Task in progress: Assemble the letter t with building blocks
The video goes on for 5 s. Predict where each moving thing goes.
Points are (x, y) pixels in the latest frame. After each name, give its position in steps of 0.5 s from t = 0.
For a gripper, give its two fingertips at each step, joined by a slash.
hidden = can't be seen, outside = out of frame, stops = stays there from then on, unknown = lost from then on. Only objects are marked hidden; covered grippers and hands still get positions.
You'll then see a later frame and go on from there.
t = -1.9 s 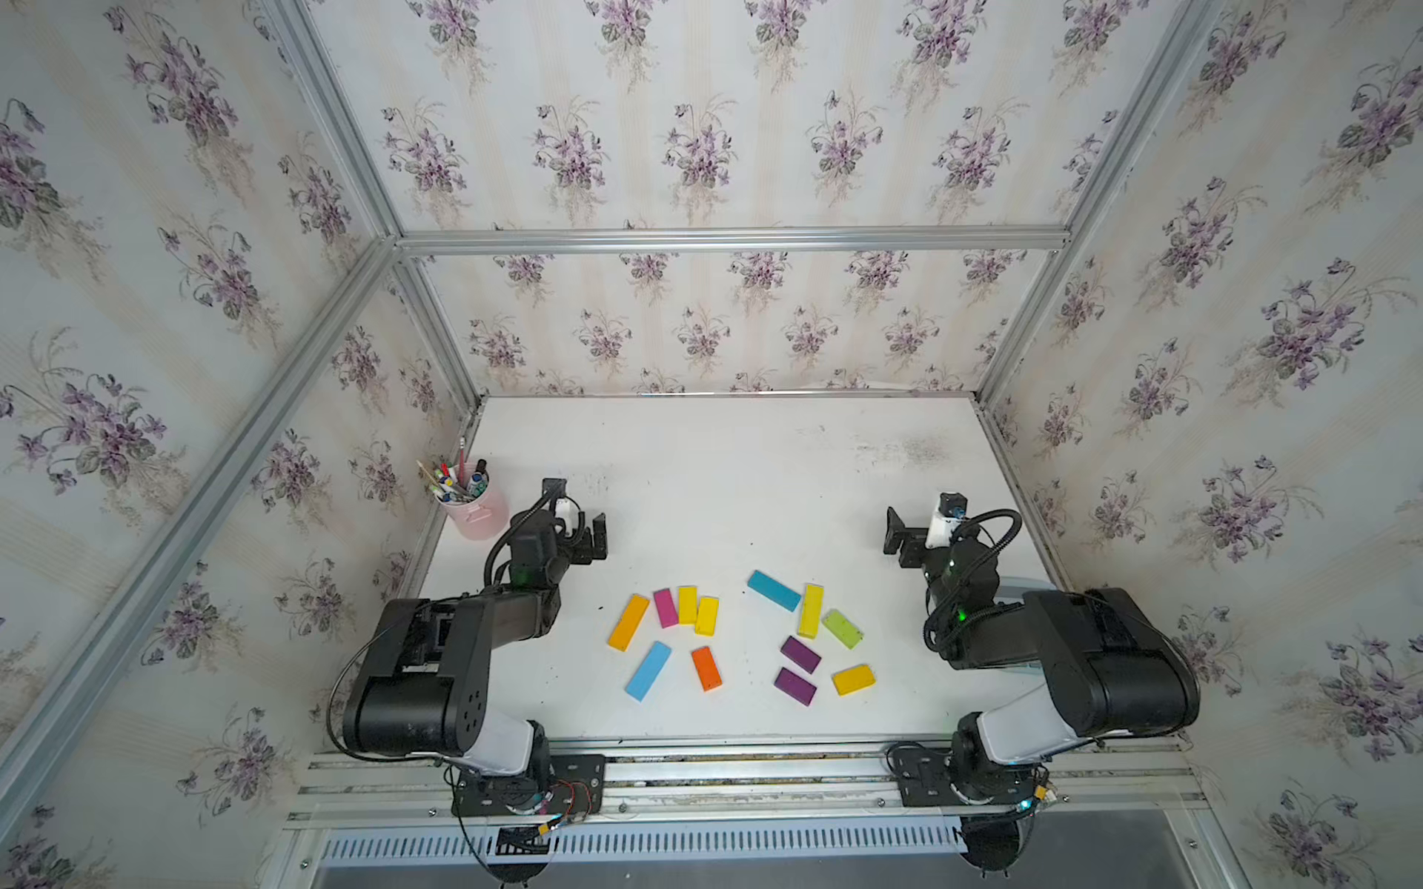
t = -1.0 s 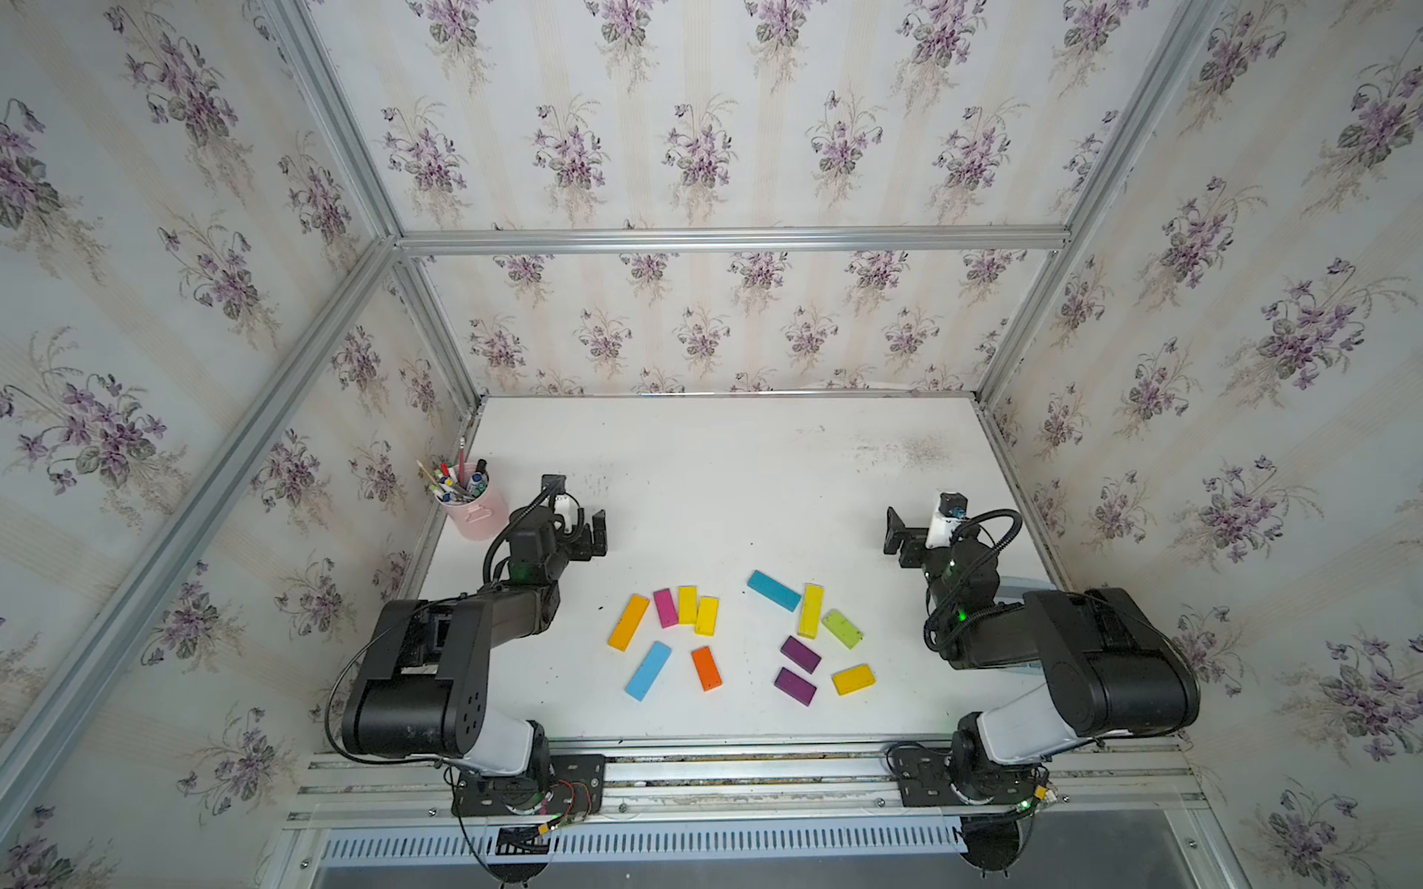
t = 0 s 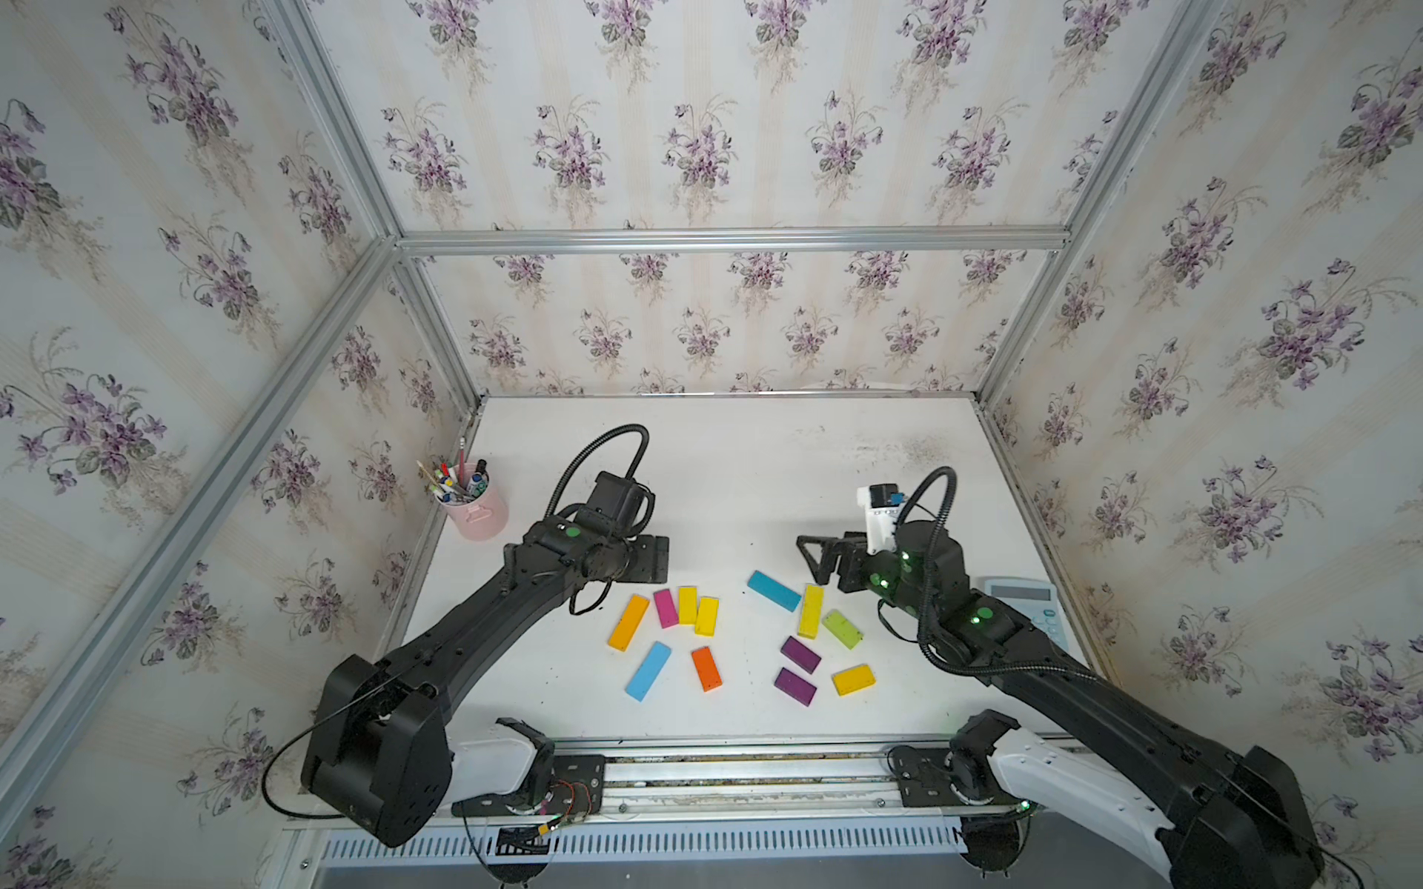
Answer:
long orange block: (629, 620) (629, 620) (629, 620) (629, 620) (626, 622) (628, 615) (631, 569) (640, 525) (644, 539) stops
robot's left gripper: (614, 559)/(663, 559) (607, 618)/(655, 617) (608, 622)/(650, 622) (610, 622)/(644, 623) (617, 625)/(637, 626) (622, 620)/(639, 620) (624, 568)/(640, 568) (633, 525)/(648, 525) (636, 540)/(651, 539) (644, 546)/(660, 546) (641, 547)/(664, 546)
robot's right gripper: (802, 538)/(846, 534) (709, 609)/(749, 594) (686, 619)/(723, 603) (687, 621)/(724, 605) (687, 621)/(725, 606) (684, 615)/(721, 599) (695, 564)/(731, 551) (682, 538)/(716, 525) (687, 552)/(720, 539) stops

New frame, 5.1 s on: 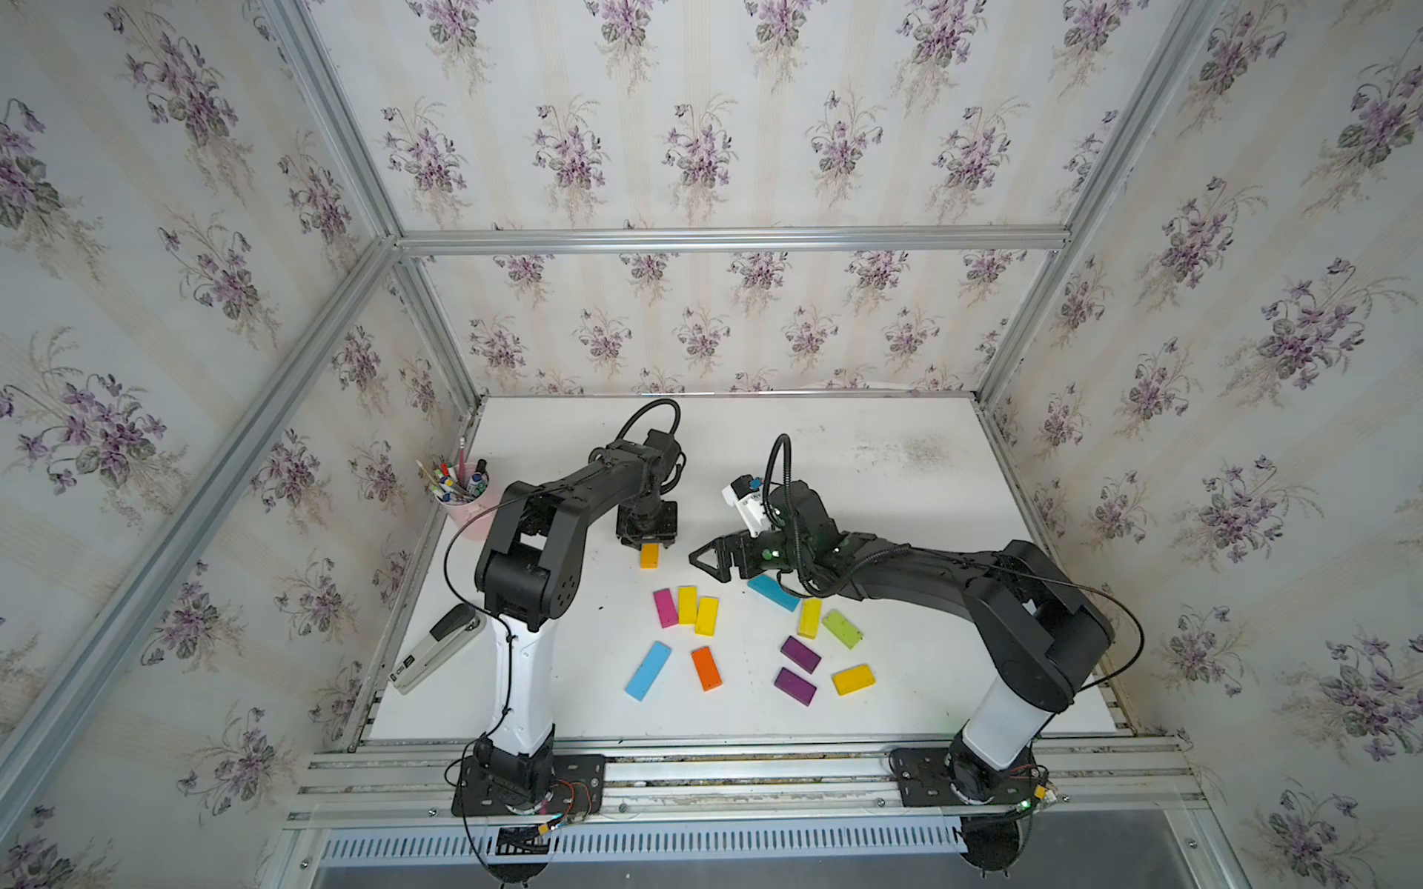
robot's left gripper: (641, 547)/(665, 546) (637, 535)/(663, 534) (639, 573)/(641, 573) (638, 620)/(662, 619) (643, 614)/(681, 611) (652, 611)/(684, 608) (649, 603)/(680, 600) (648, 604)/(678, 600) (644, 607)/(673, 603) (645, 611)/(666, 609) (650, 581)/(665, 583)
robot's right gripper: (691, 558)/(724, 546) (697, 564)/(730, 552) (711, 592)/(744, 578) (739, 623)/(768, 609) (774, 617)/(776, 617) (783, 621)/(785, 620) (770, 627)/(795, 617) (775, 623)/(789, 617) (779, 619)/(780, 619) (775, 620)/(776, 619) (762, 577)/(799, 566)

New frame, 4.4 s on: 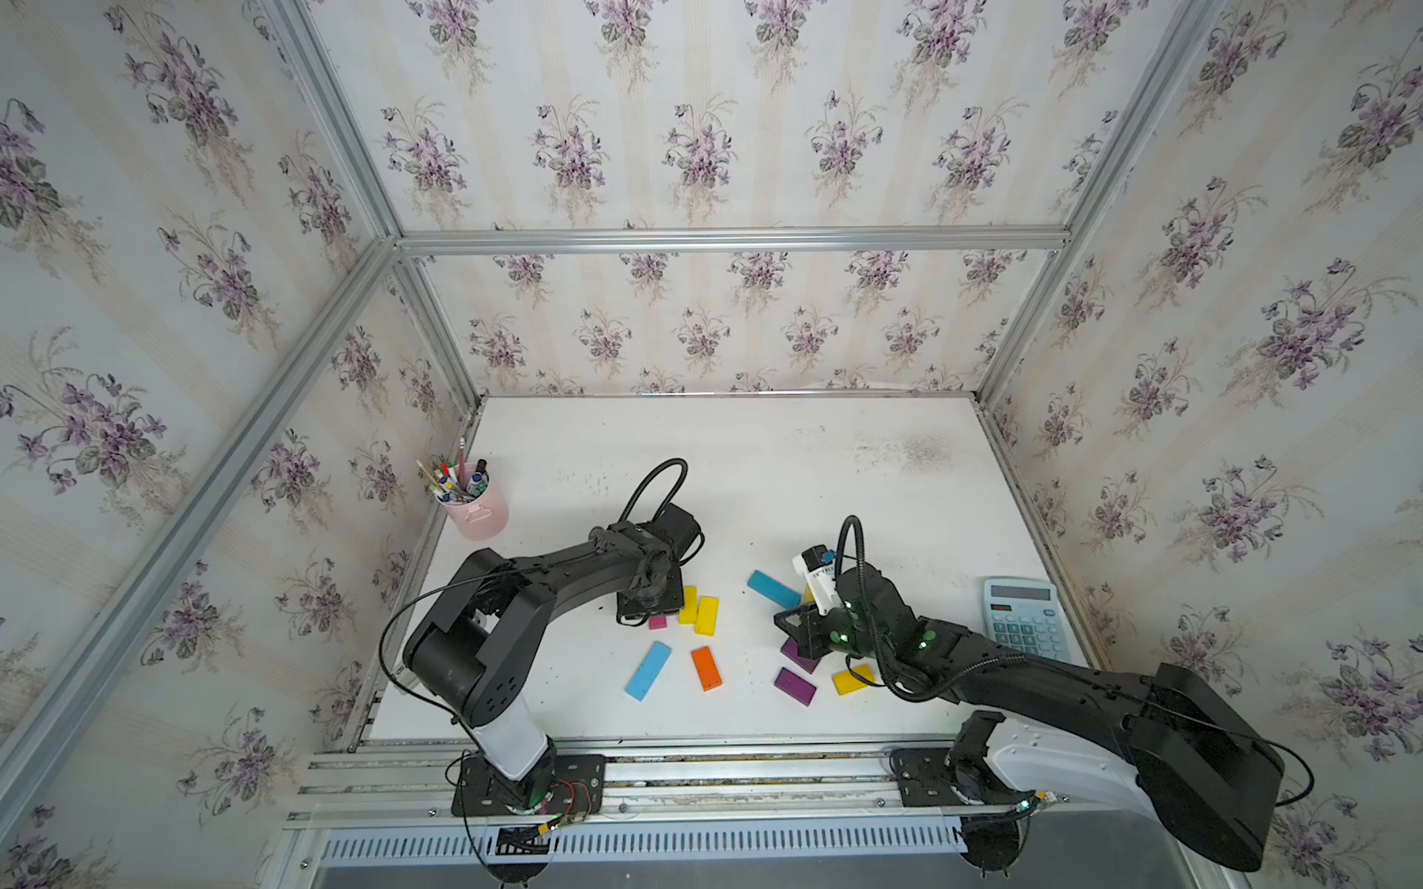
magenta block: (656, 609) hidden hidden hidden hidden (620, 538) stops
robot's left gripper: (644, 611)/(667, 608) (649, 598)/(664, 598) (638, 535)/(653, 539) (633, 525)/(640, 538) (629, 534)/(630, 548) (625, 533)/(625, 547) (626, 538)/(625, 551) (629, 540)/(628, 553) (630, 540)/(629, 553) (632, 542)/(630, 556) (633, 525)/(630, 570)
robot's right gripper: (775, 619)/(777, 618) (762, 595)/(796, 585) (754, 512)/(788, 503) (752, 528)/(782, 518) (748, 533)/(775, 520) (724, 551)/(748, 533) stops

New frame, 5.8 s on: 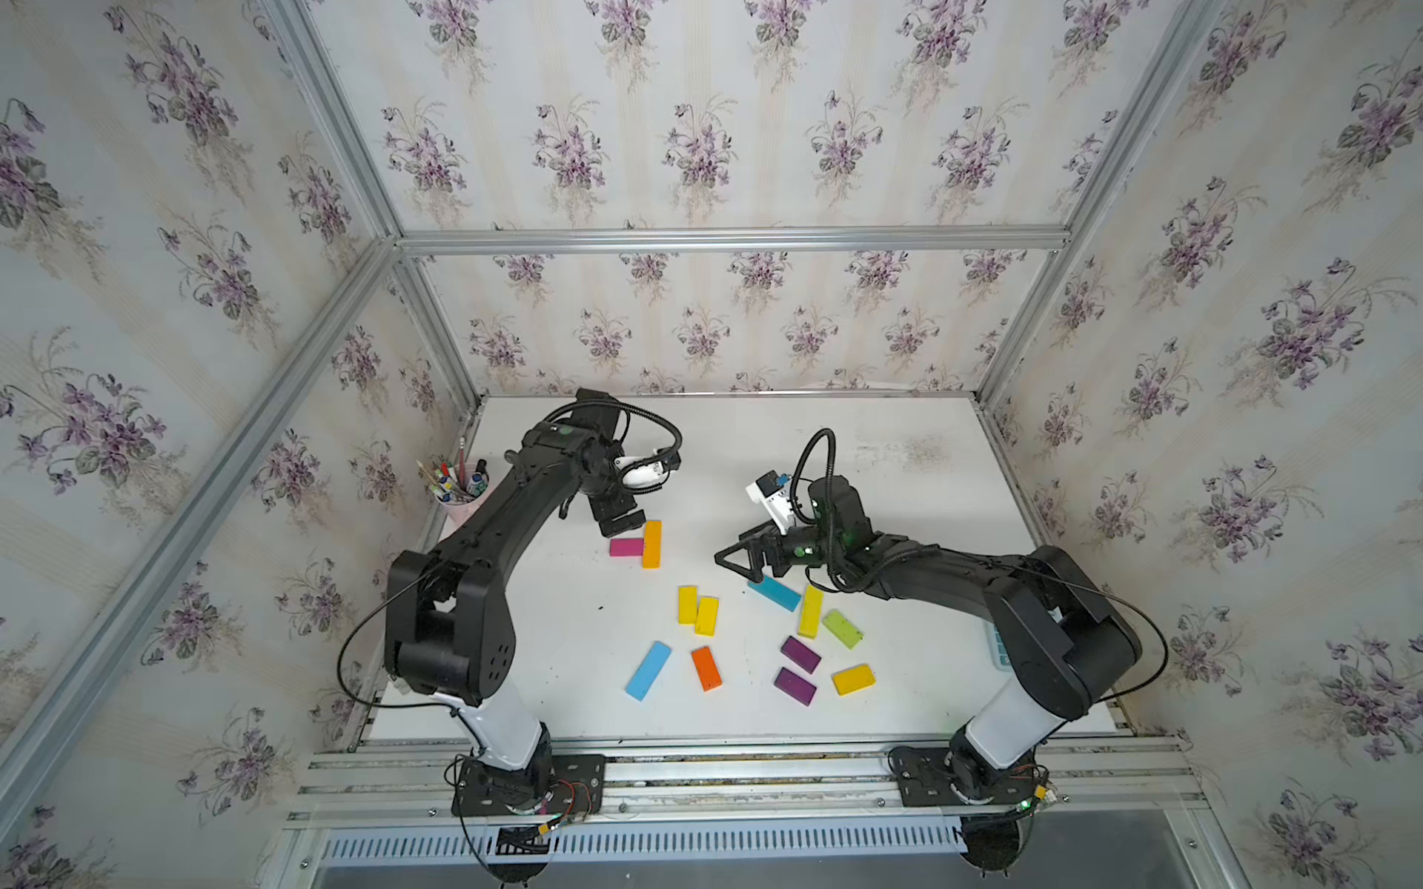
short yellow block: (687, 605) (687, 605) (687, 605) (687, 605) (687, 605) (687, 605) (687, 605) (687, 605) (696, 561) hidden hidden
robot's left gripper: (621, 476)/(637, 525) (612, 487)/(654, 519) (629, 580)/(668, 588) (672, 597)/(698, 597) (671, 598)/(695, 597) (675, 604)/(700, 603) (674, 602)/(700, 602) (678, 604)/(694, 605) (692, 559)/(707, 565) (703, 514)/(712, 526) (697, 505)/(701, 519)
robot's right gripper: (716, 558)/(739, 540) (722, 586)/(750, 559) (758, 607)/(793, 587) (766, 613)/(803, 596) (766, 630)/(798, 609) (756, 646)/(786, 622) (754, 644)/(785, 620) (754, 644)/(785, 620) (745, 624)/(775, 599) (739, 562)/(767, 540) (739, 580)/(765, 558)

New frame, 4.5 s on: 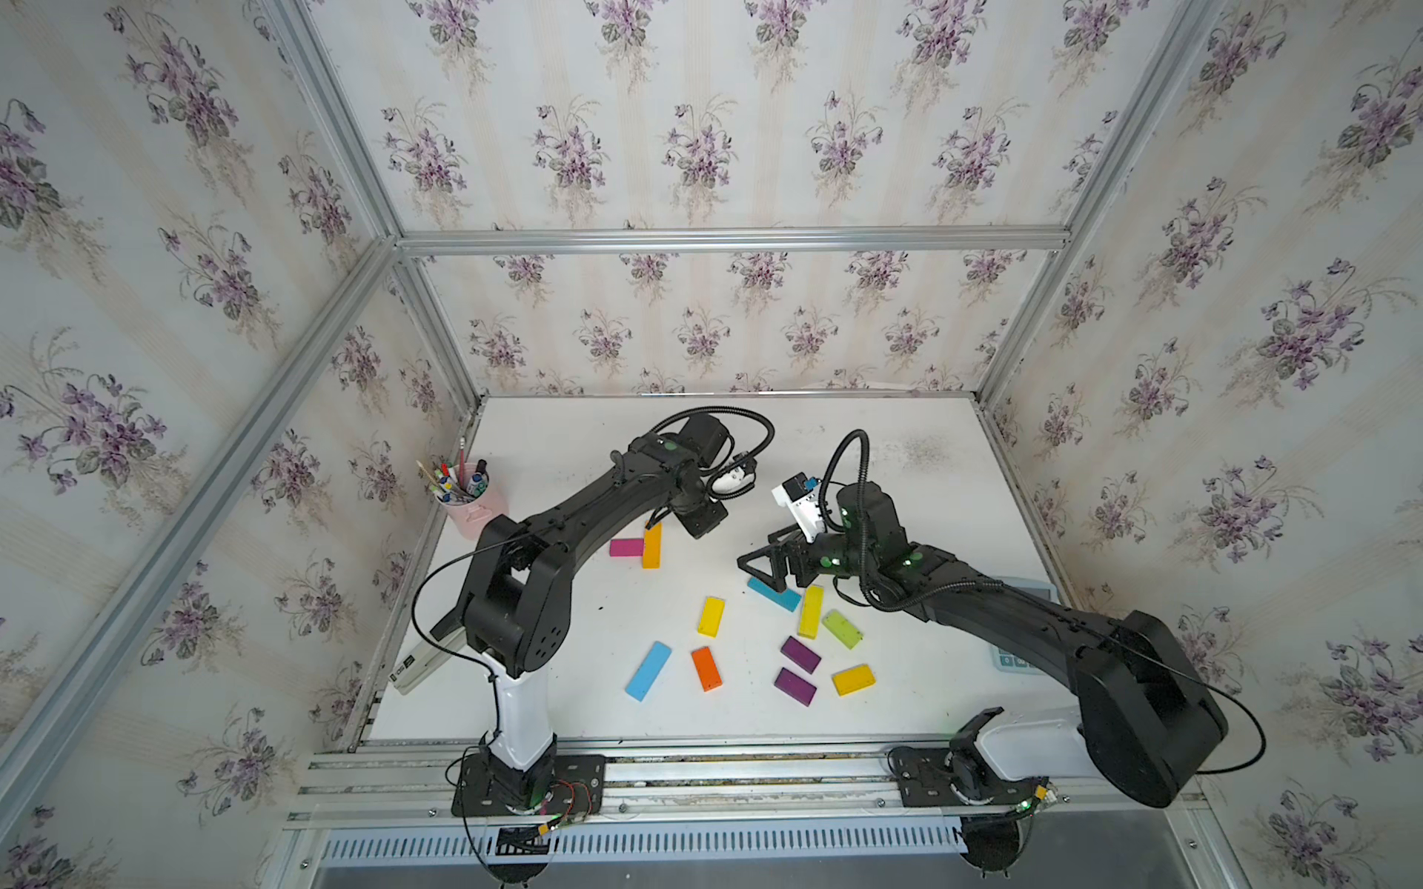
robot's left gripper: (703, 514)/(712, 526) (697, 505)/(701, 519) (688, 533)/(691, 547) (687, 536)/(689, 550) (683, 539)/(684, 553) (681, 539)/(682, 553) (678, 540)/(678, 555) (676, 542)/(676, 556) (676, 537)/(676, 560) (679, 527)/(679, 556) (680, 483)/(692, 528)

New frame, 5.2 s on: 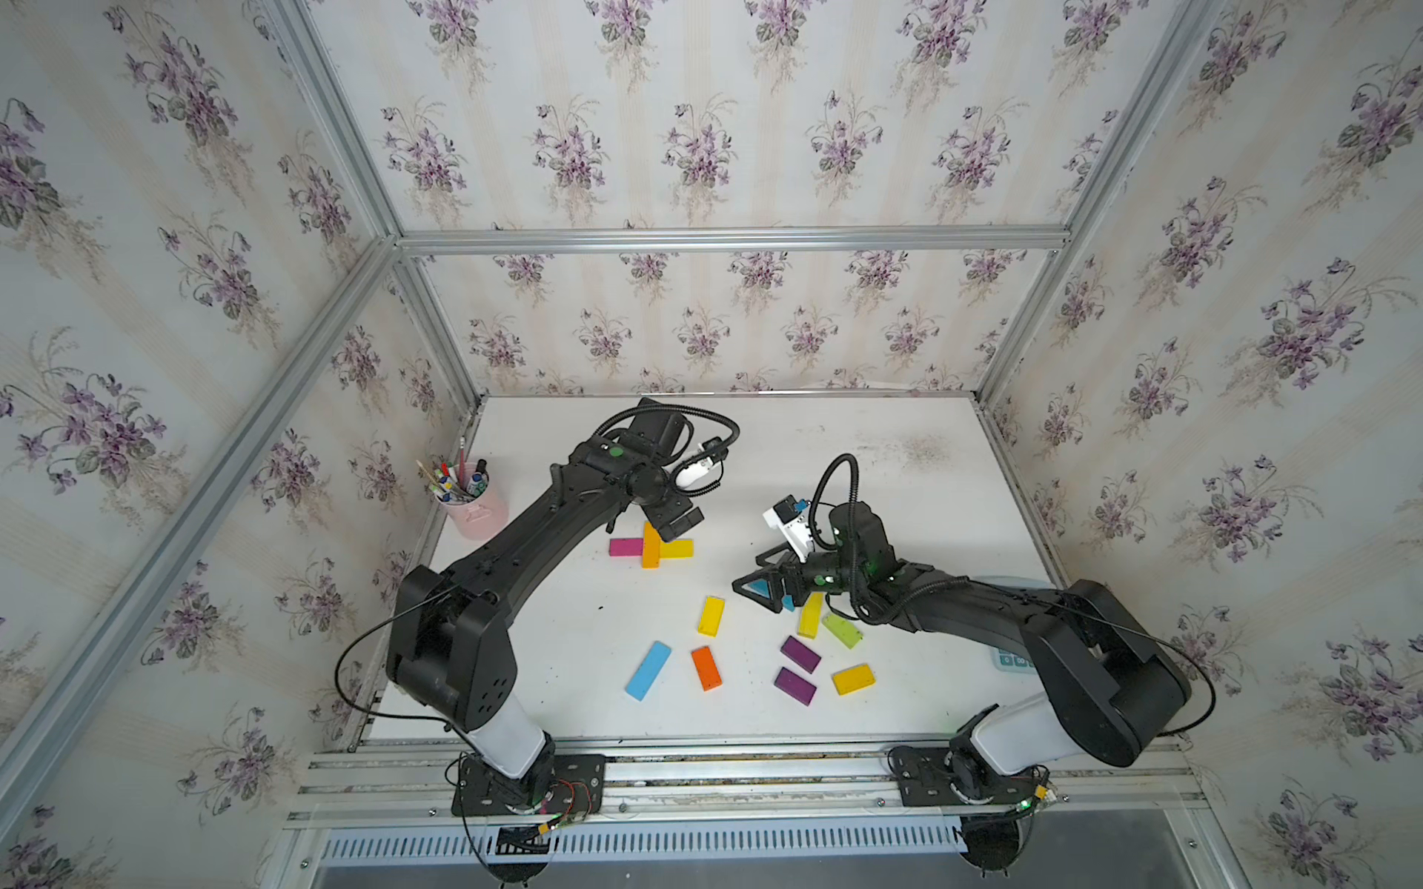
short yellow block: (711, 616) (711, 616) (711, 616) (711, 616) (711, 616) (711, 616) (710, 616) (702, 614) (668, 605) (645, 599) (647, 595)
robot's left gripper: (661, 473)/(690, 521) (629, 510)/(687, 527) (643, 590)/(701, 600) (686, 609)/(725, 613) (688, 616)/(727, 621) (694, 614)/(725, 618) (695, 612)/(721, 616) (699, 615)/(713, 617) (676, 600)/(693, 600) (629, 600)/(646, 599) (632, 599)/(649, 598)
robot's right gripper: (734, 587)/(755, 562) (732, 592)/(755, 563) (760, 631)/(787, 600) (768, 646)/(794, 613) (767, 655)/(787, 618) (767, 655)/(786, 619) (766, 657)/(785, 621) (765, 657)/(784, 621) (760, 650)/(780, 615) (714, 601)/(736, 571) (712, 627)/(734, 592)

